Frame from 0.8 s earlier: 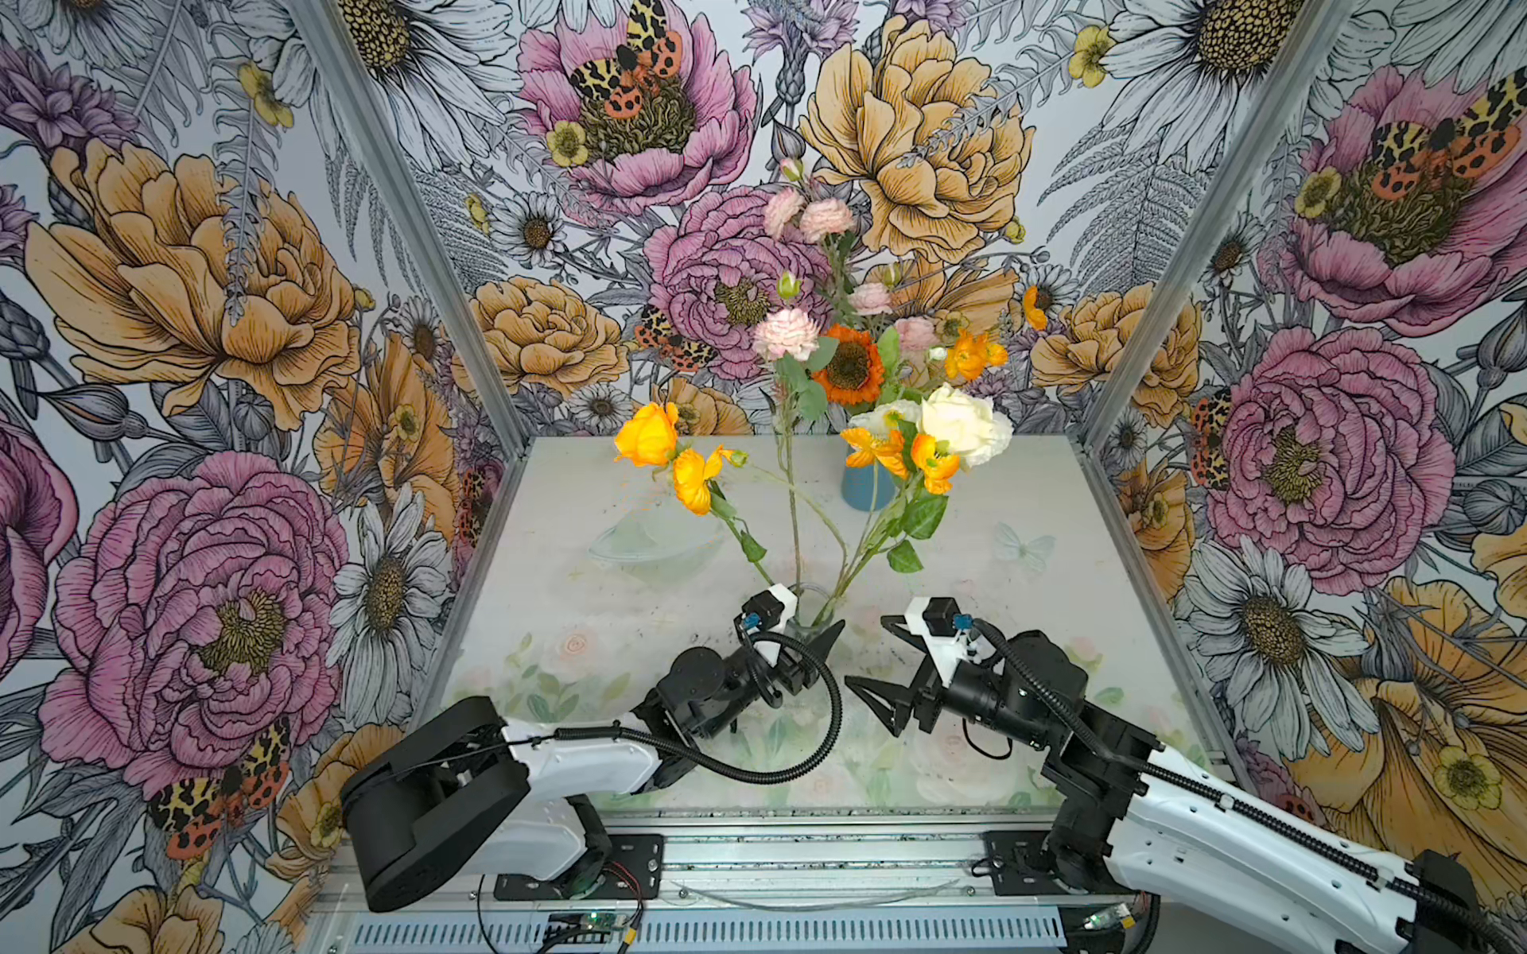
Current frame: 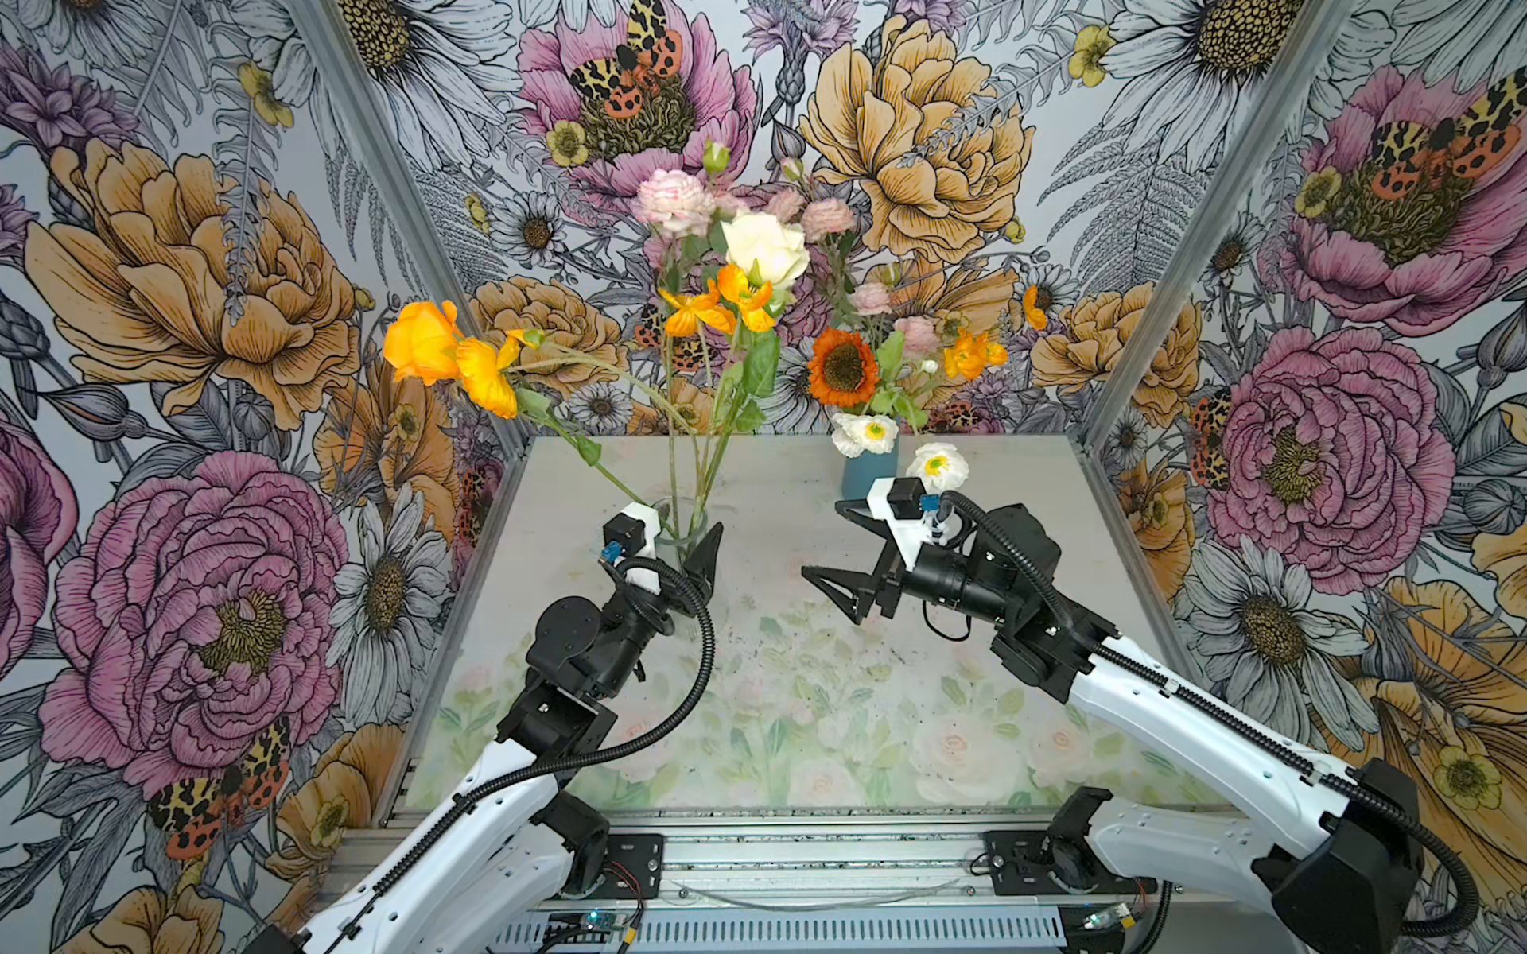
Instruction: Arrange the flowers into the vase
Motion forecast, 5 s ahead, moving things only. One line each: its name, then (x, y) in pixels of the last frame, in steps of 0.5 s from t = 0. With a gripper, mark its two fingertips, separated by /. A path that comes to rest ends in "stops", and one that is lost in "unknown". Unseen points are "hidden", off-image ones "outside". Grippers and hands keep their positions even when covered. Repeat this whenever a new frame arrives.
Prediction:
clear glass vase with flower bouquet: (647, 363) (656, 336) (682, 310) (696, 320) (710, 330) (717, 339) (723, 338) stops
robot's left gripper: (670, 507)/(719, 525) (672, 458)/(718, 473) (697, 420)/(736, 439) (722, 403)/(756, 422) (722, 413)/(755, 430) (724, 424)/(756, 440) (734, 421)/(765, 439) (734, 414)/(765, 430) (732, 416)/(764, 431) (723, 409)/(768, 430) (720, 403)/(767, 425)
robot's right gripper: (804, 568)/(836, 507) (780, 610)/(804, 553) (778, 624)/(801, 567) stops

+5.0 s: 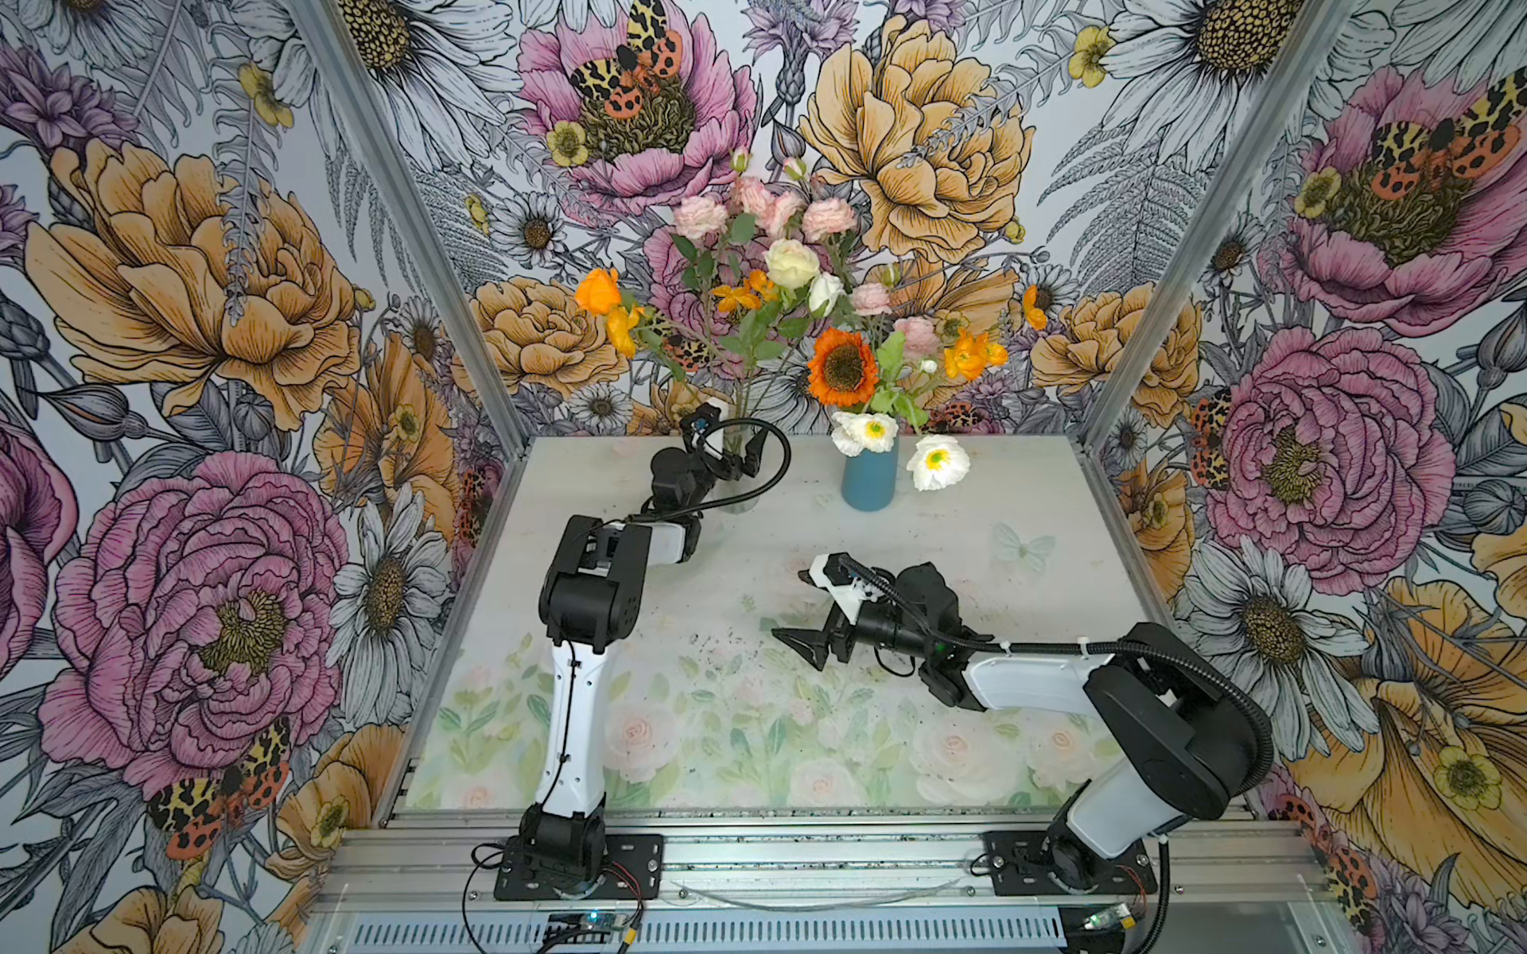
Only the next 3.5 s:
robot's left gripper: (721, 403)/(767, 425) (717, 423)/(763, 443) (683, 474)/(734, 492) (559, 518)/(637, 519) (540, 593)/(610, 579) (554, 581)/(615, 569) (575, 544)/(635, 540) (577, 550)/(636, 546)
robot's right gripper: (774, 629)/(799, 575) (773, 631)/(799, 578) (777, 625)/(804, 572) (891, 566)/(932, 547) (1010, 588)/(1078, 596) (1009, 580)/(1076, 593) (999, 571)/(1062, 579) (995, 545)/(1056, 550)

